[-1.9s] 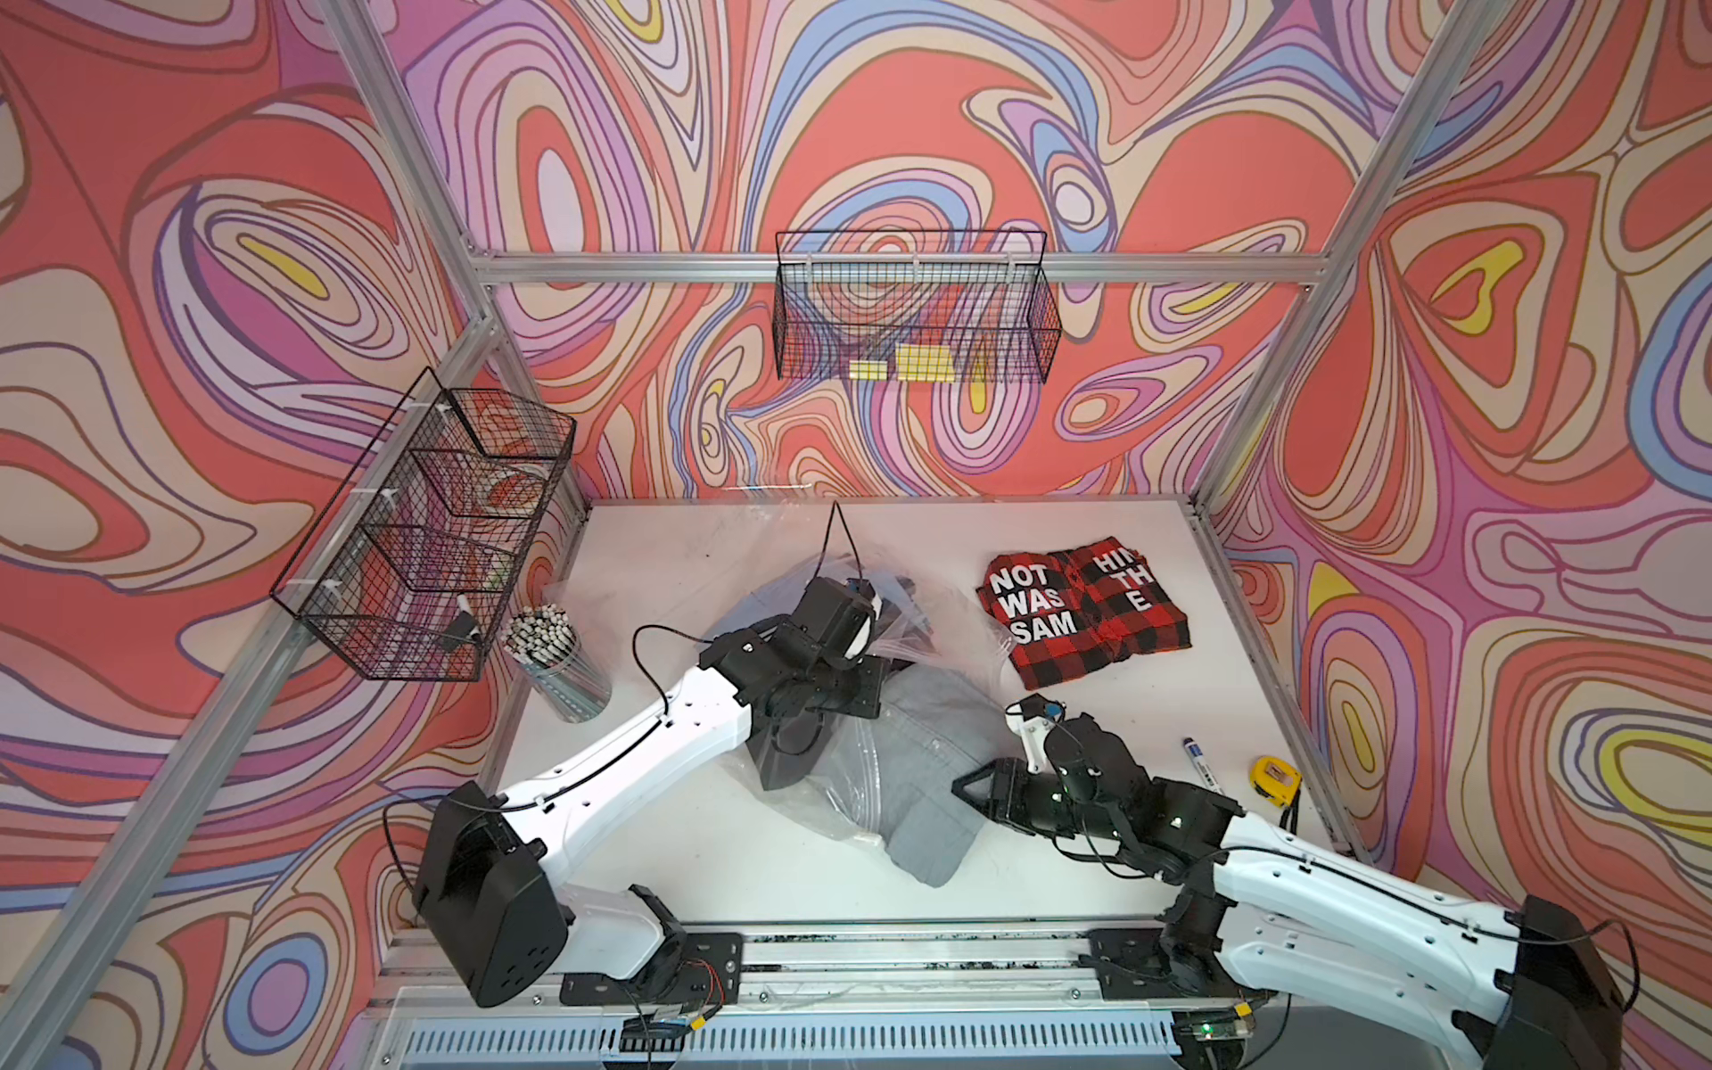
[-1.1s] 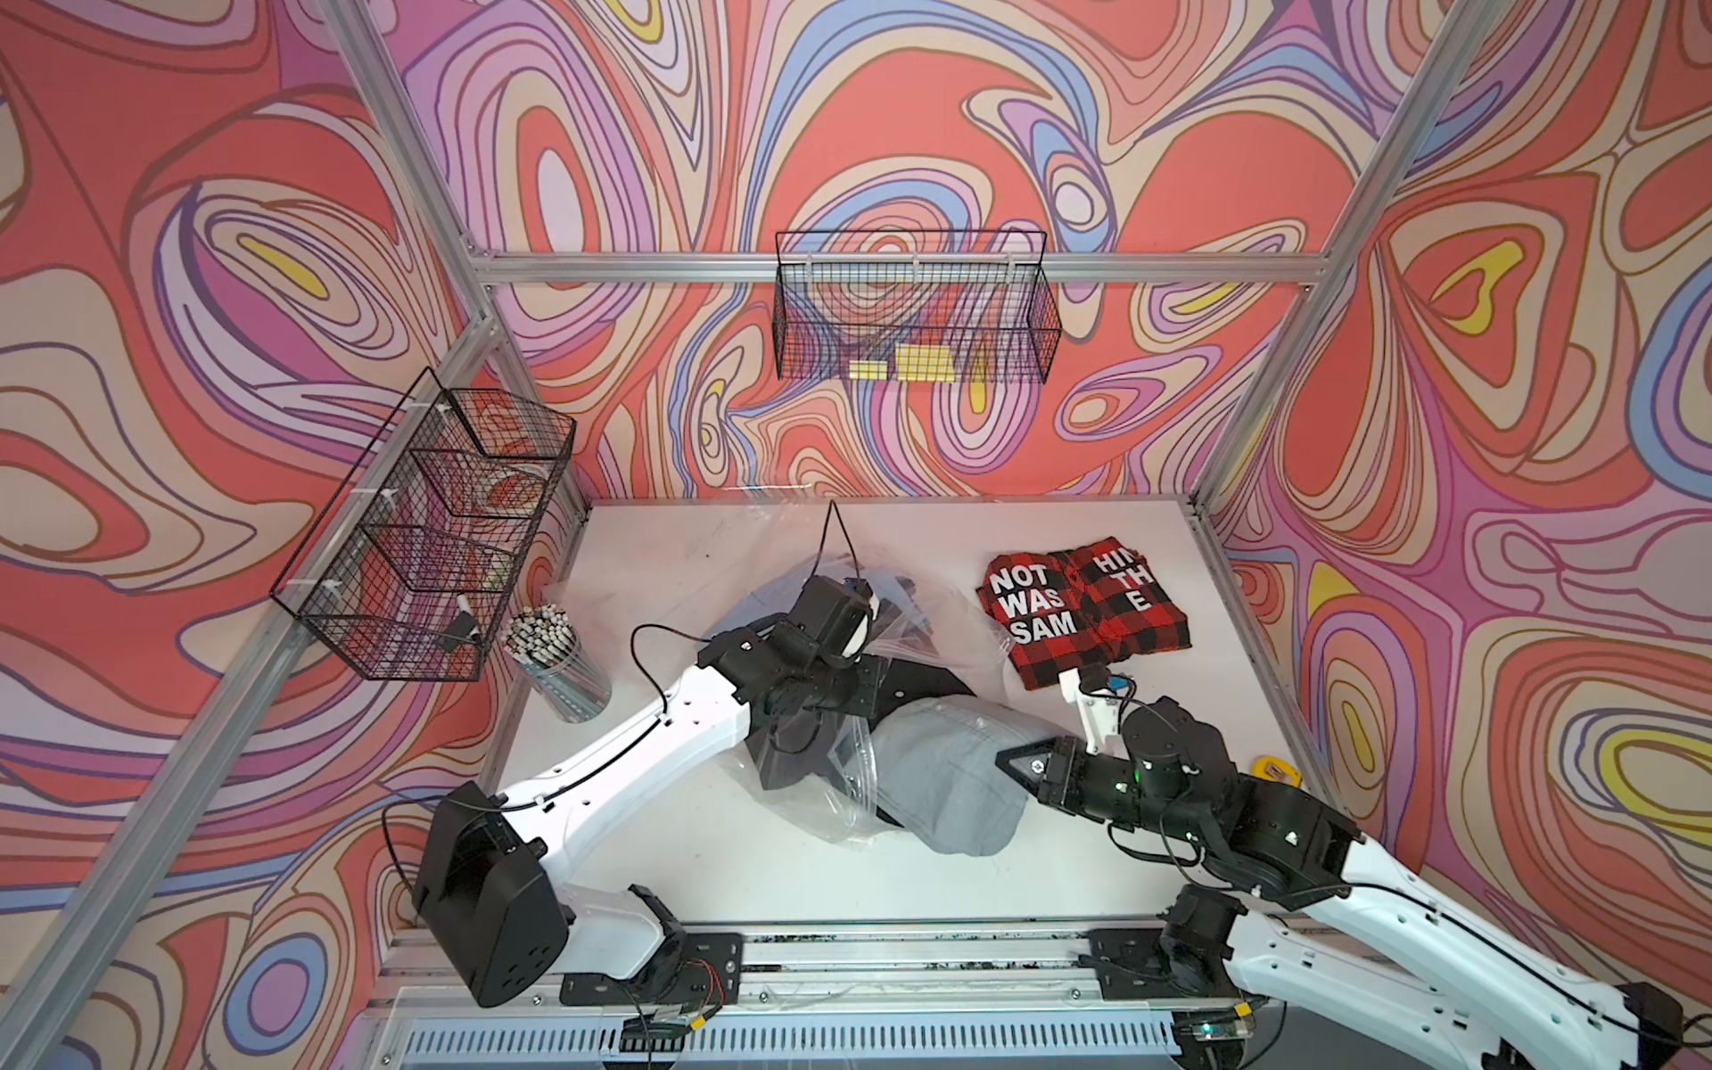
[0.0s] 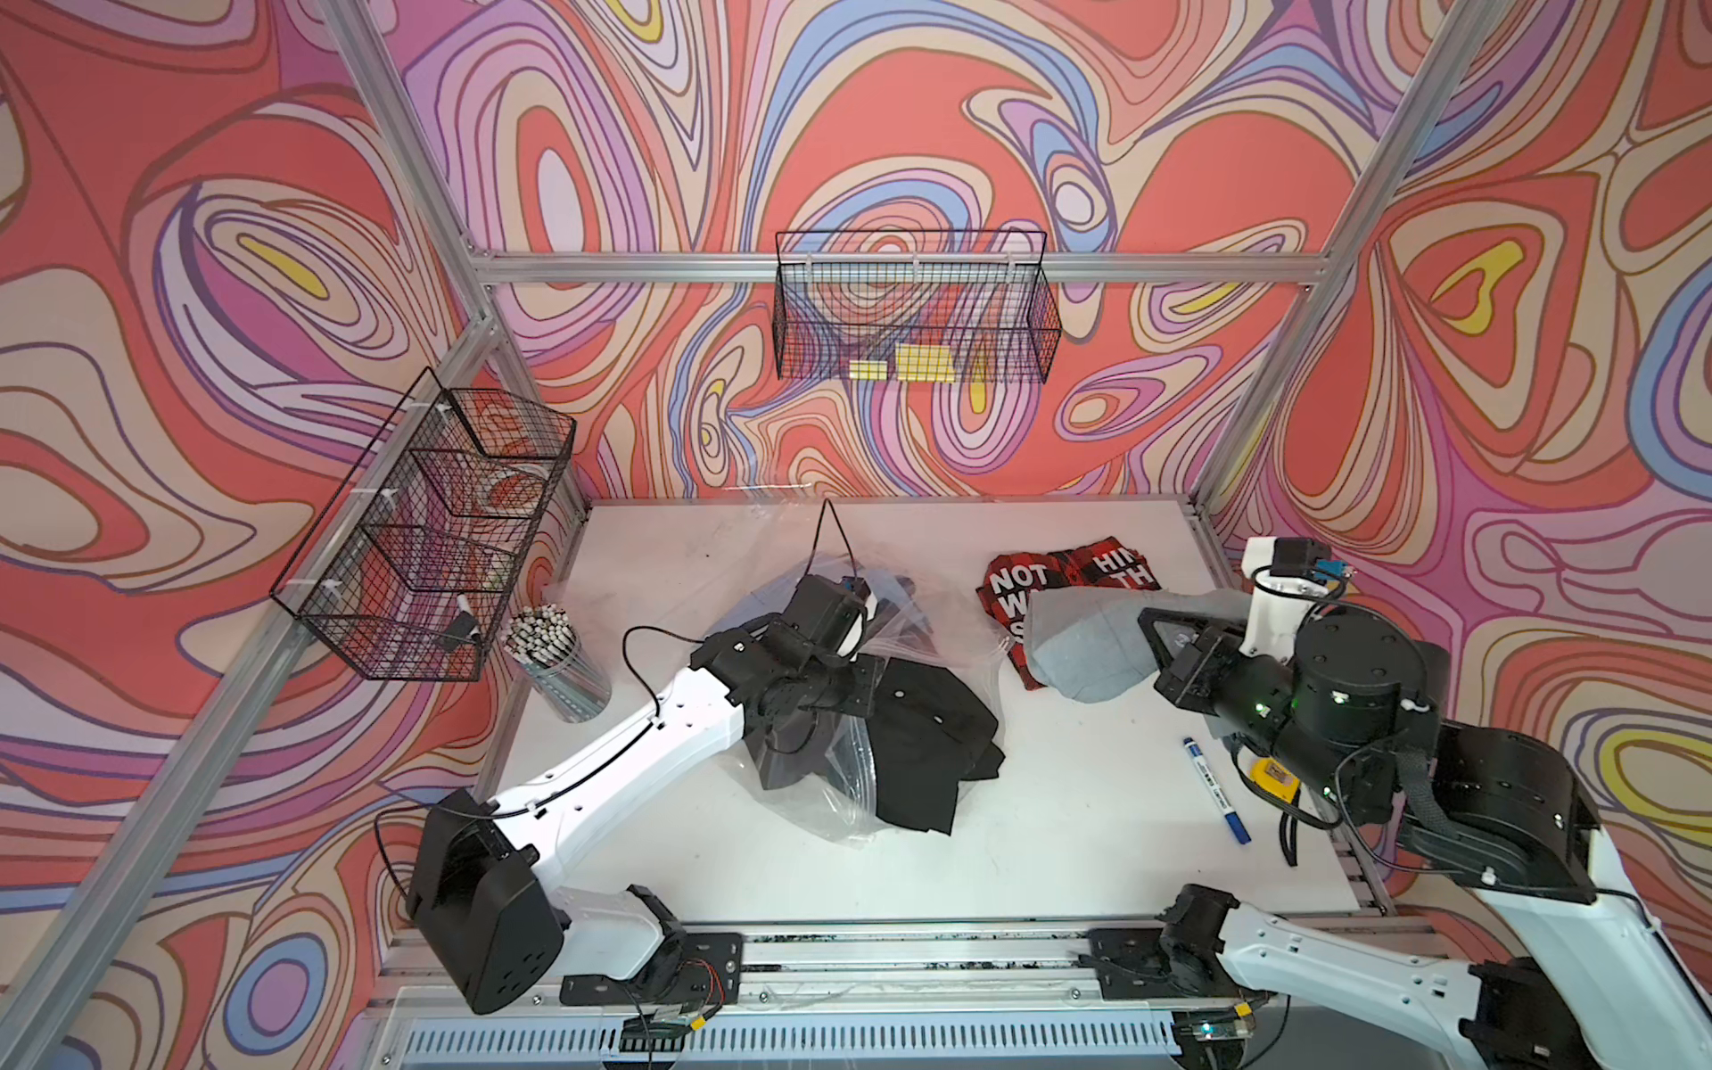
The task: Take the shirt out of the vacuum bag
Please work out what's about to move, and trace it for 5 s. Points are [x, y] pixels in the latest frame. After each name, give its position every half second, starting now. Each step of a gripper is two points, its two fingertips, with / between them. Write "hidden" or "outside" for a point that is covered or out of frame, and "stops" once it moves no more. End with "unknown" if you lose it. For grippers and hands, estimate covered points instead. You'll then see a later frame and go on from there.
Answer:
gray shirt: [1118, 639] [1081, 623] [1107, 572] [1088, 576] [1057, 594] [1067, 606] [1075, 614] stops
robot's left gripper: [873, 685]/[873, 685] [835, 694]/[835, 694] [837, 699]/[837, 699] [839, 701]/[839, 701] [839, 702]/[840, 702] [842, 704]/[842, 704] [842, 703]/[842, 703] stops
robot's right gripper: [1141, 614]/[1145, 615] [1115, 588]/[1119, 589] [1120, 528]/[1123, 530] [1102, 480]/[1105, 482] [1076, 594]/[1079, 596] [1061, 613]/[1095, 637] [1090, 668]/[1114, 687] [1083, 738]/[1095, 766] [1070, 750]/[1086, 793] [942, 802]/[986, 824] [916, 742]/[954, 764]

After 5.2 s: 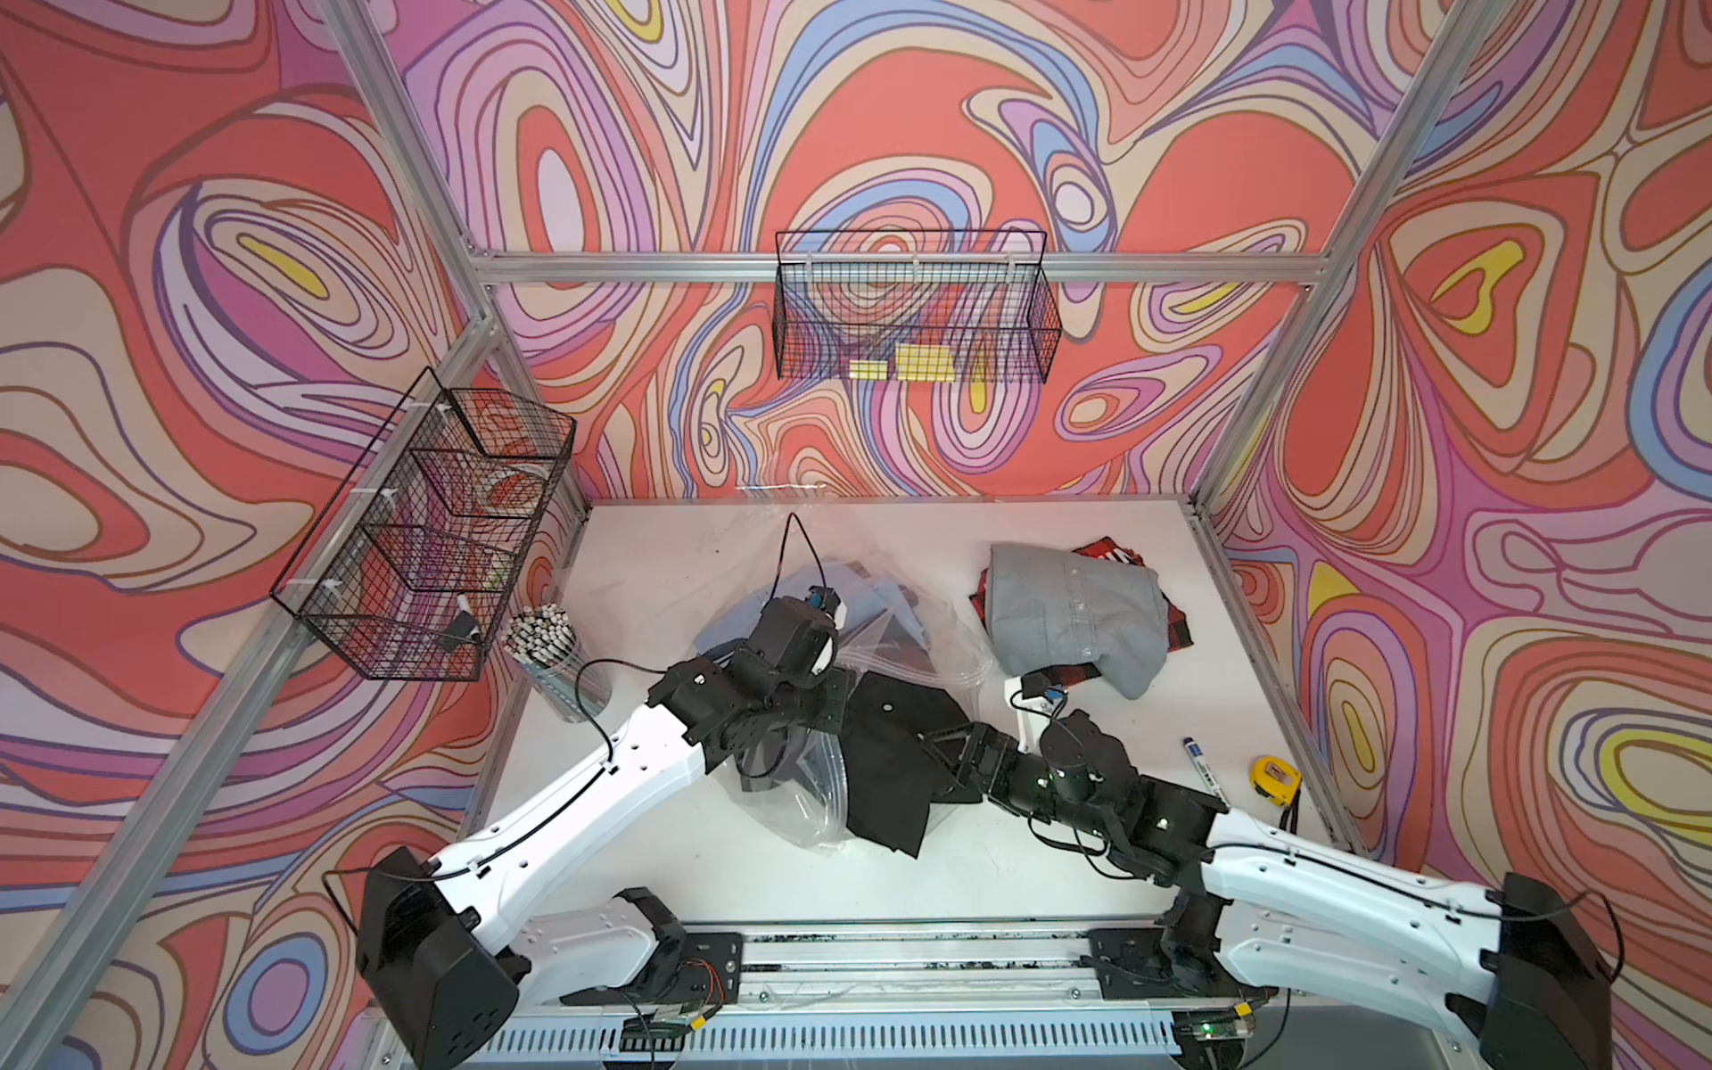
black shirt: [885, 752] [885, 752] [885, 754] [885, 754] [884, 754] [882, 754] [877, 750] [858, 736] [827, 707] [786, 668] [766, 650]
clear vacuum bag: [827, 666] [827, 666] [827, 666] [827, 666] [827, 666] [827, 666] [824, 666] [814, 663] [803, 658] [780, 647] [769, 640]
blue shirt: [805, 626] [805, 626] [805, 626] [805, 626] [805, 626] [805, 626] [804, 625] [798, 622] [783, 612] [752, 597] [731, 590]
robot's right gripper: [925, 739]/[961, 762] [917, 777]/[958, 799] [901, 777]/[942, 804] [921, 758]/[953, 788] [908, 789]/[949, 819] [884, 784]/[925, 812] [871, 757]/[908, 782] [837, 724]/[859, 743] [826, 680]/[850, 698] [797, 626]/[822, 648] [777, 608]/[801, 631]

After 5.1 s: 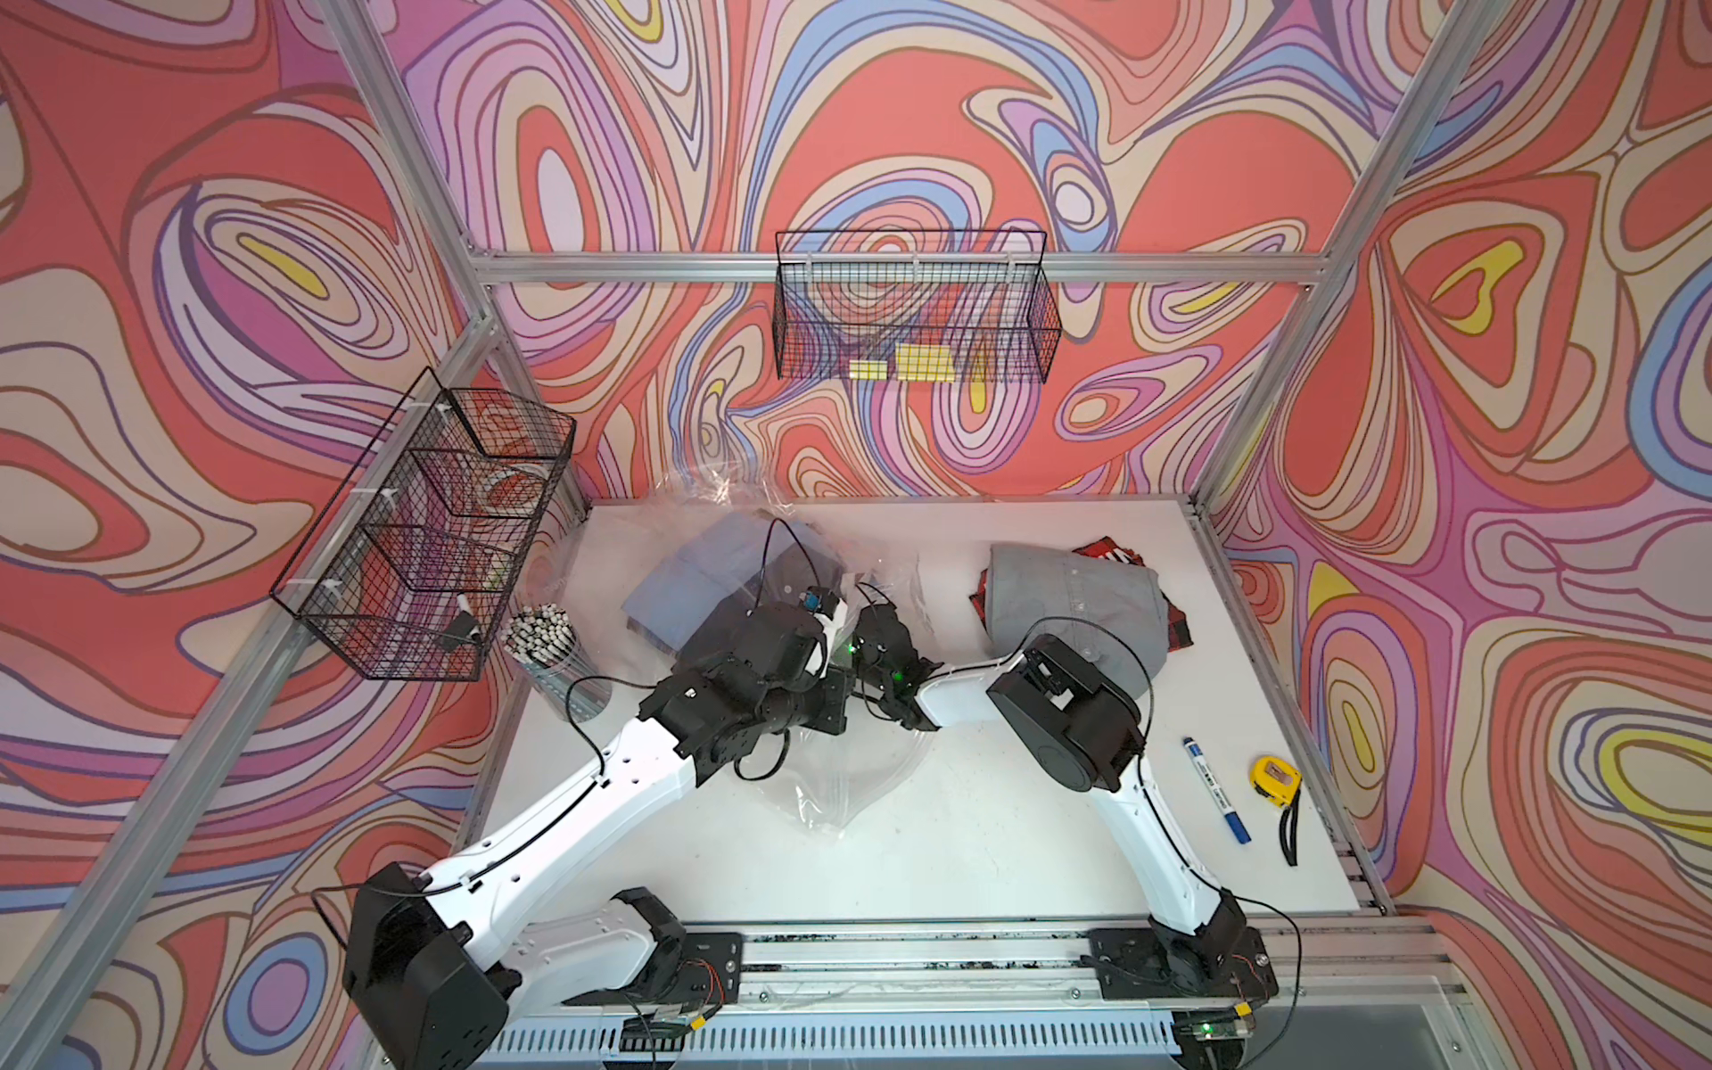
robot's right gripper: [776, 610]/[798, 630] [797, 635]/[799, 636] [822, 630]/[823, 631] [810, 624]/[812, 626] [774, 604]/[787, 619] [755, 609]/[770, 625] [756, 614]/[765, 624] [759, 617]/[774, 637] [754, 627]/[777, 655] [738, 624]/[760, 648] [780, 643]/[781, 644]

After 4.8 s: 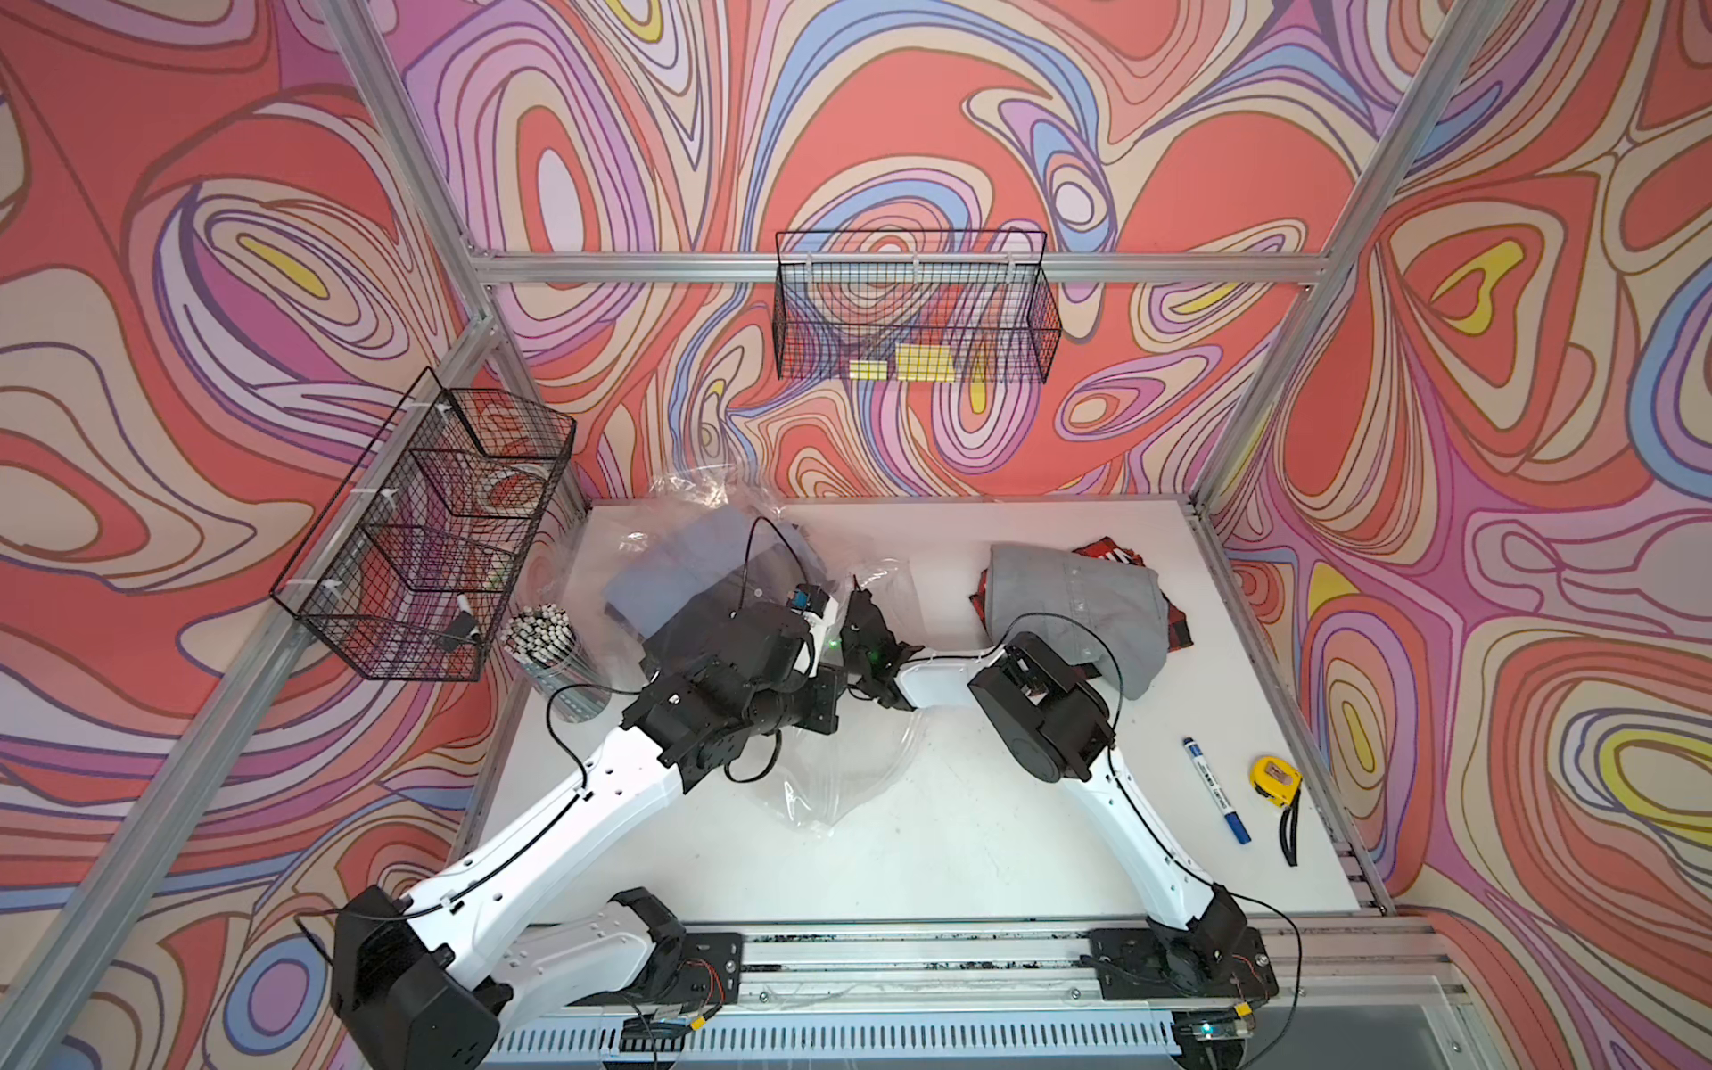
black shirt: [730, 634] [762, 639] [810, 658] [802, 650] [793, 641] [783, 635] [777, 632] [776, 631] [774, 627] stops
clear vacuum bag: [752, 634] [773, 639] [789, 645] [785, 643] [782, 642] [775, 640] [771, 637] stops
robot's right gripper: [759, 636]/[771, 649] [812, 645]/[814, 647] [849, 637]/[851, 639] [859, 649]/[861, 651] [792, 611]/[815, 638] [761, 608]/[790, 639] [764, 614]/[788, 637] [785, 633]/[788, 636] [760, 603]/[791, 631] stops

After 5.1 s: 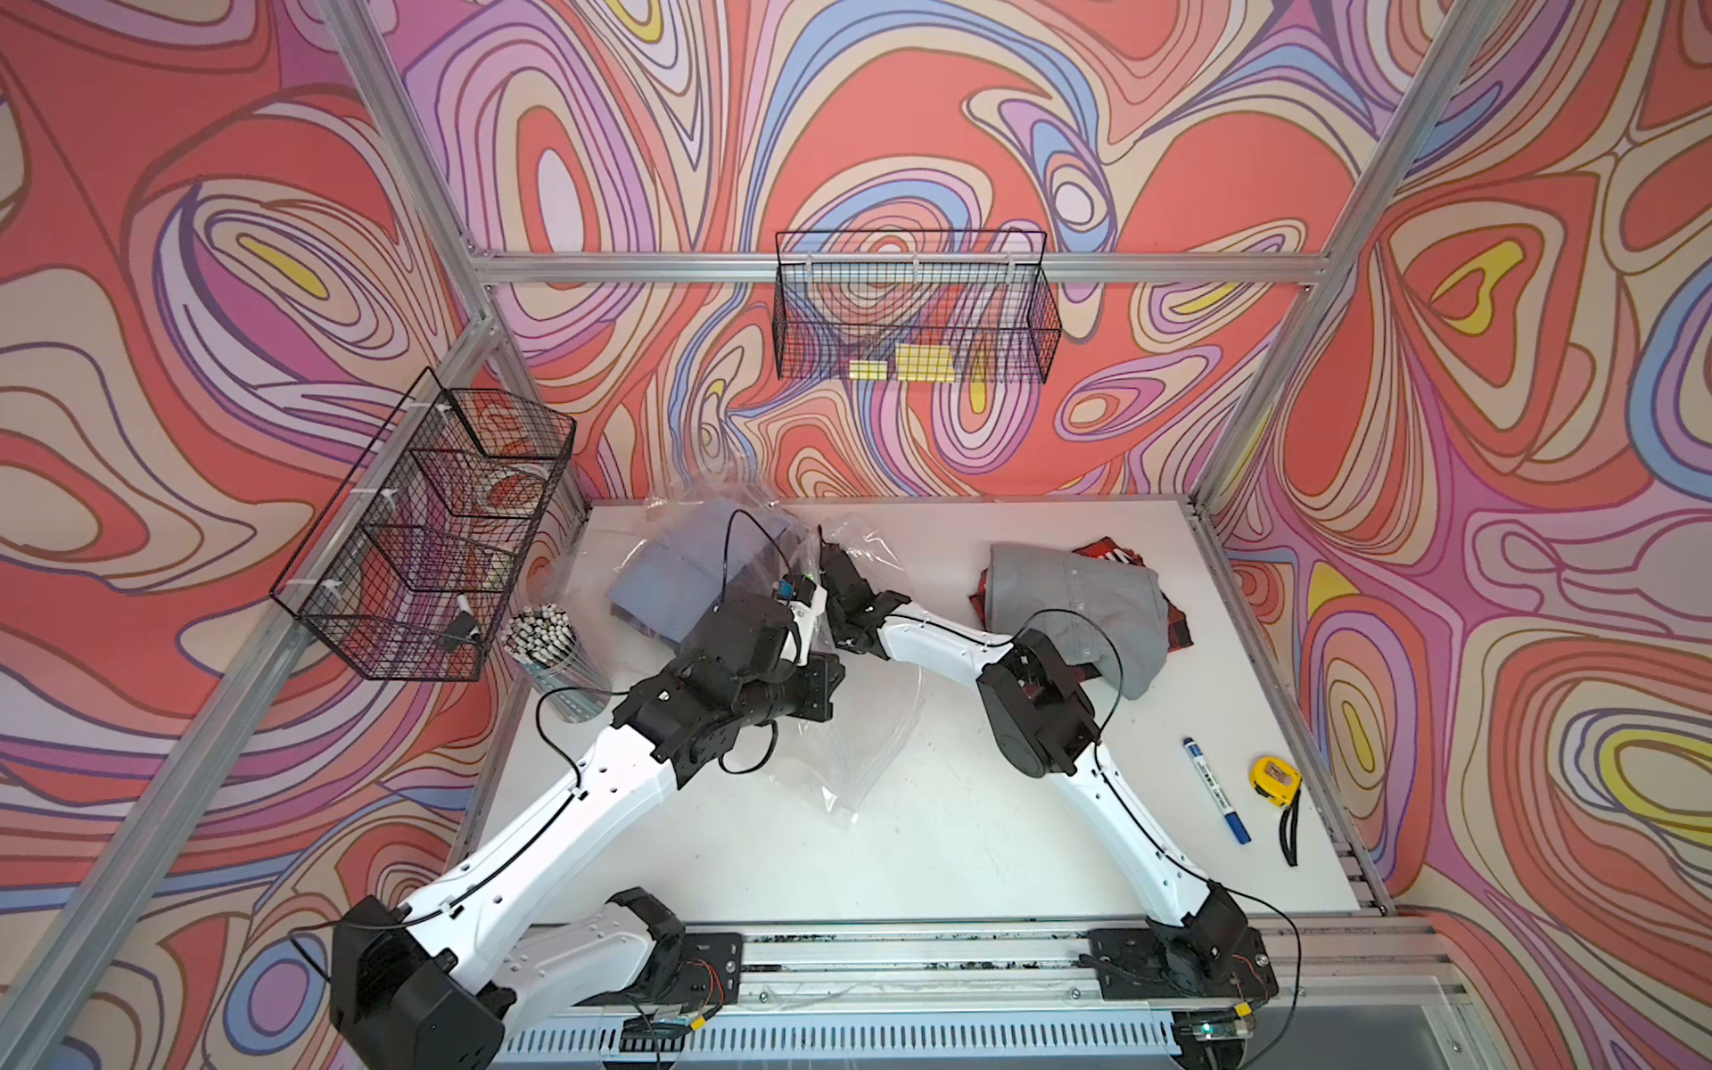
black shirt: [765, 618] [816, 634] [863, 664] [872, 668] [883, 666] [873, 671] stops
clear vacuum bag: [762, 629] [784, 637] [814, 656] stops
blue shirt: [706, 572] [728, 580] [755, 594] stops
robot's right gripper: [767, 609]/[784, 623] [809, 635]/[812, 637] [850, 677]/[853, 679] [852, 659]/[856, 661] [879, 645]/[883, 647] [870, 649]/[874, 651] [827, 634]/[830, 636] [807, 625]/[811, 627] [826, 650]/[844, 670] [851, 667]/[875, 690] [824, 635]/[842, 658]

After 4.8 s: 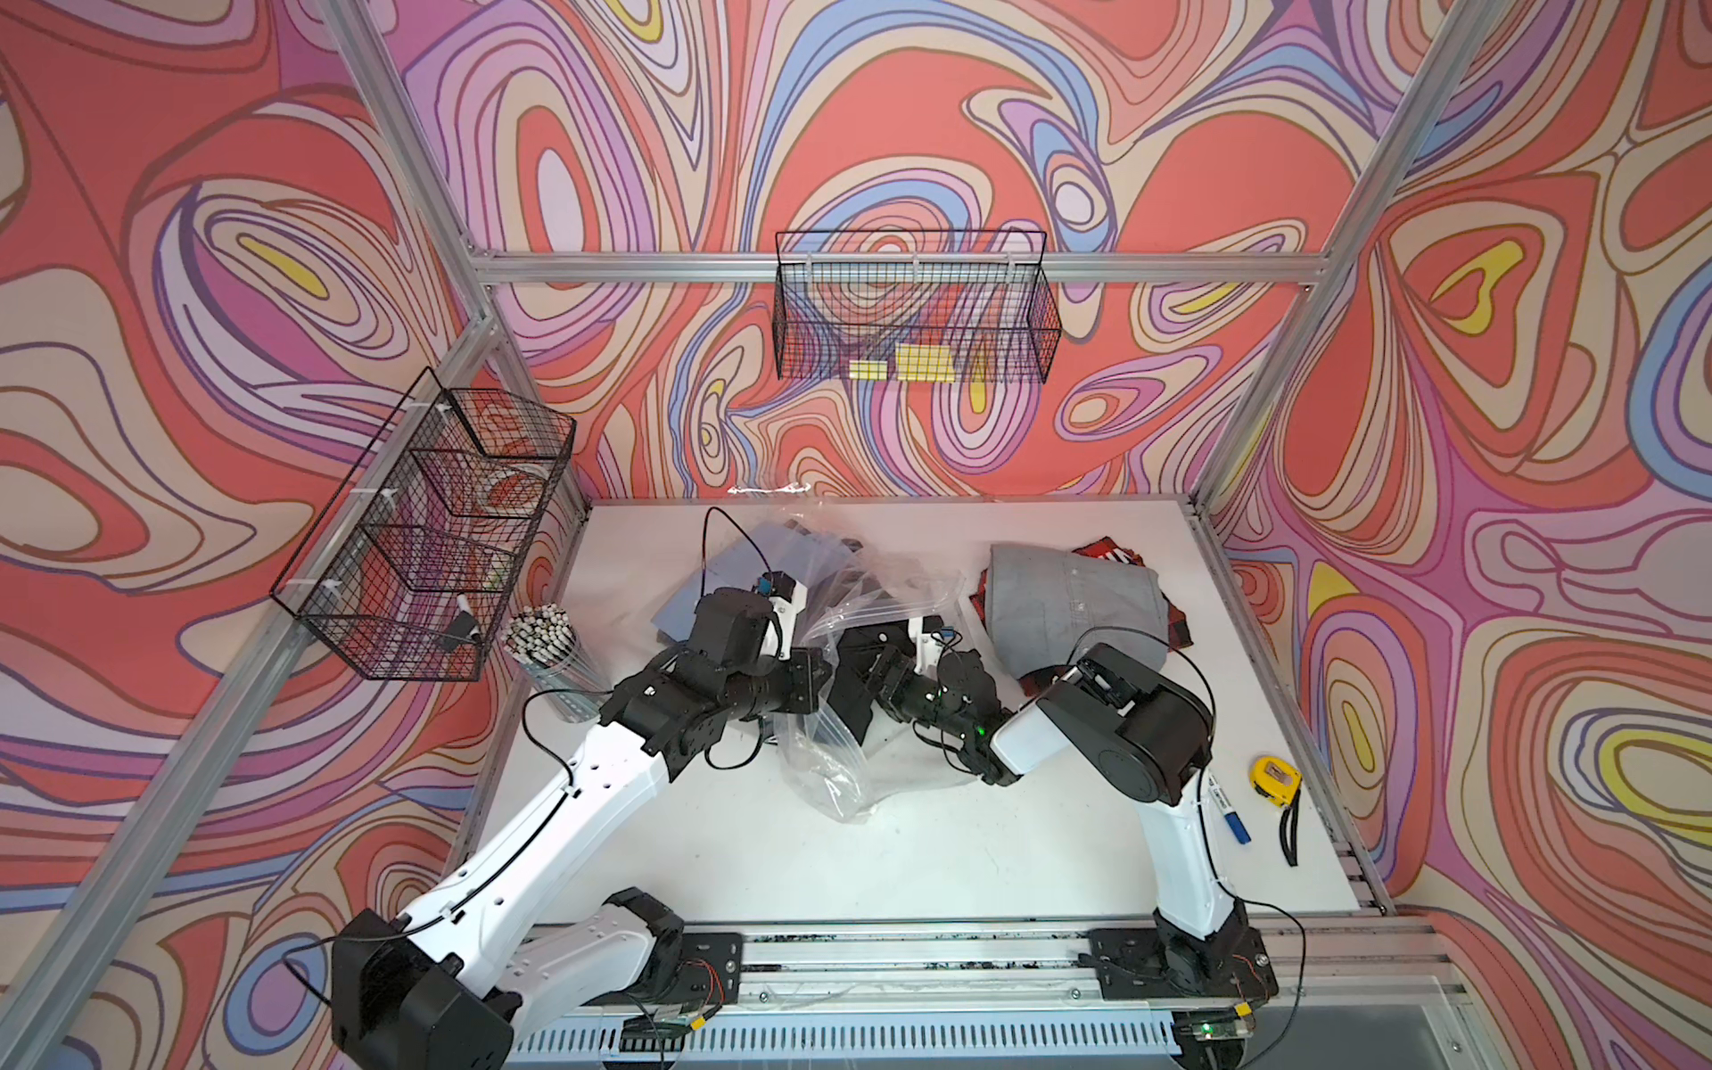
blue shirt: [754, 594] [747, 589] [746, 588] [746, 588] [746, 588] [746, 588] [745, 588] [742, 587] [731, 585] stops
robot's right gripper: [841, 654]/[861, 678] [812, 625]/[831, 648] [820, 644]/[822, 646] [848, 625]/[850, 627] [829, 635]/[834, 638] [822, 639]/[857, 665] [842, 619]/[886, 647] [840, 626]/[889, 650] [828, 610]/[876, 632] [828, 597]/[855, 618] [843, 614]/[844, 615]

